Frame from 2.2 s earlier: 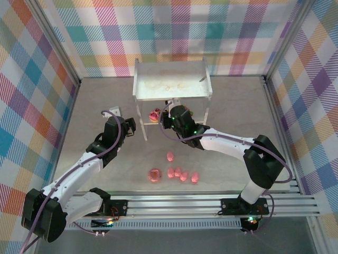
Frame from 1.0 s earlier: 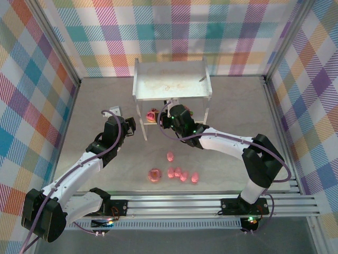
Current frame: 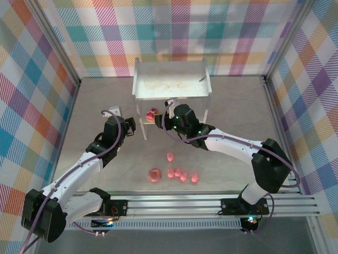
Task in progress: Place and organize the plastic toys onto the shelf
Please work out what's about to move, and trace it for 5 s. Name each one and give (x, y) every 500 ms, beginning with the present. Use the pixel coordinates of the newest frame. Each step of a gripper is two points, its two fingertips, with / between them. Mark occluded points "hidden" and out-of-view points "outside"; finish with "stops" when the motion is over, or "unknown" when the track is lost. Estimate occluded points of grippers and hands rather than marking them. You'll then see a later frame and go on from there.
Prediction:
robot's right gripper: (156, 115)/(165, 112) (155, 118)/(164, 114) (155, 118)/(162, 115) (154, 118)/(160, 116) (153, 117)/(160, 115) (152, 118)/(160, 114) (150, 117)/(158, 113) (150, 117)/(158, 114) (152, 117)/(160, 114) (153, 116)/(161, 113) (155, 116)/(163, 112)

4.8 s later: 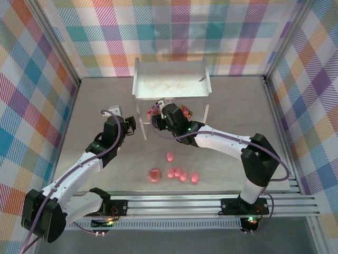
robot's left gripper: (119, 120)/(130, 118) (120, 120)/(130, 118) (120, 120)/(130, 118) (120, 120)/(131, 118) (120, 120)/(131, 118) (120, 120)/(131, 118) (120, 119)/(131, 117) (119, 119)/(130, 117) (143, 125)/(155, 126) (167, 122)/(178, 122) (174, 116)/(185, 115)
robot's right gripper: (154, 116)/(162, 112) (156, 115)/(164, 112) (157, 115)/(165, 112) (156, 117)/(164, 113) (156, 116)/(164, 113) (158, 115)/(166, 112) (157, 117)/(166, 113) (161, 122)/(170, 116) (192, 112)/(203, 108) (219, 108)/(231, 107) (226, 105)/(238, 105)

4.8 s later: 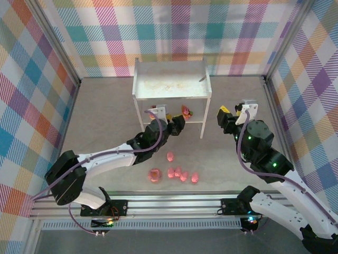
pink bear sunflower toy: (186, 112) (186, 112) (186, 111) (185, 109) (184, 107) (183, 106) (183, 105) stops
robot's left gripper: (171, 116)/(182, 116) (176, 112)/(186, 111) (177, 113)/(188, 113) (176, 109)/(185, 109) (180, 109)/(186, 109) (179, 109)/(185, 109) (180, 110)/(183, 110) (180, 112)/(183, 113) (182, 117)/(186, 118) (137, 112)/(144, 112) (110, 118)/(118, 117)
robot's right gripper: (223, 107)/(236, 106) (230, 104)/(243, 104) (231, 104)/(244, 104) (232, 104)/(245, 104) (234, 104)/(247, 104) (233, 104)/(247, 104) (234, 104)/(247, 104) (232, 105)/(246, 105) (240, 105)/(246, 106) (235, 95)/(236, 98) (220, 85)/(221, 87)

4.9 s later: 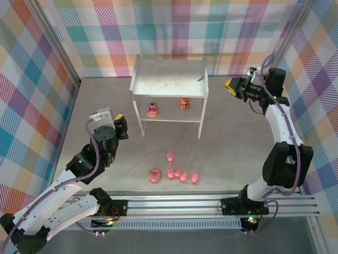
robot's right gripper: (225, 84)/(226, 86) (208, 92)/(209, 94) (195, 94)/(196, 96) (193, 93)/(195, 96) (190, 92)/(192, 95) (188, 93)/(189, 95) (187, 95)/(188, 97) (187, 98)/(188, 100) (189, 97)/(191, 99) (188, 95)/(191, 98) (187, 98)/(189, 100)

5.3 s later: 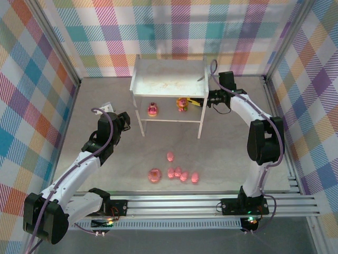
robot's right gripper: (187, 99)/(188, 101) (186, 99)/(187, 100) (186, 101)/(187, 102) (187, 102)/(188, 103) (186, 99)/(189, 102) (183, 97)/(187, 100) (178, 97)/(182, 99) (177, 98)/(180, 101) (177, 100)/(180, 103) stops

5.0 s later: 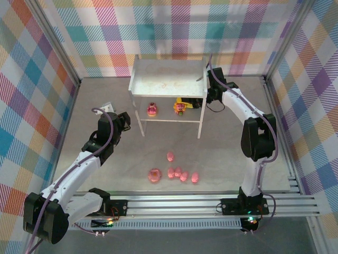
robot's left gripper: (118, 116)/(124, 114) (118, 116)/(124, 114) (118, 116)/(124, 113) (117, 116)/(124, 113) (117, 116)/(123, 113) (116, 117)/(124, 114) (140, 135)/(152, 136) (143, 162)/(155, 165) (146, 173)/(158, 176) (147, 174)/(161, 178) (149, 174)/(159, 177)
robot's right gripper: (177, 102)/(179, 105) (176, 102)/(179, 105) (175, 100)/(179, 103) (177, 98)/(181, 101) (187, 94)/(191, 97) (207, 93)/(211, 97) (224, 102)/(233, 106) (226, 104)/(235, 108) stops

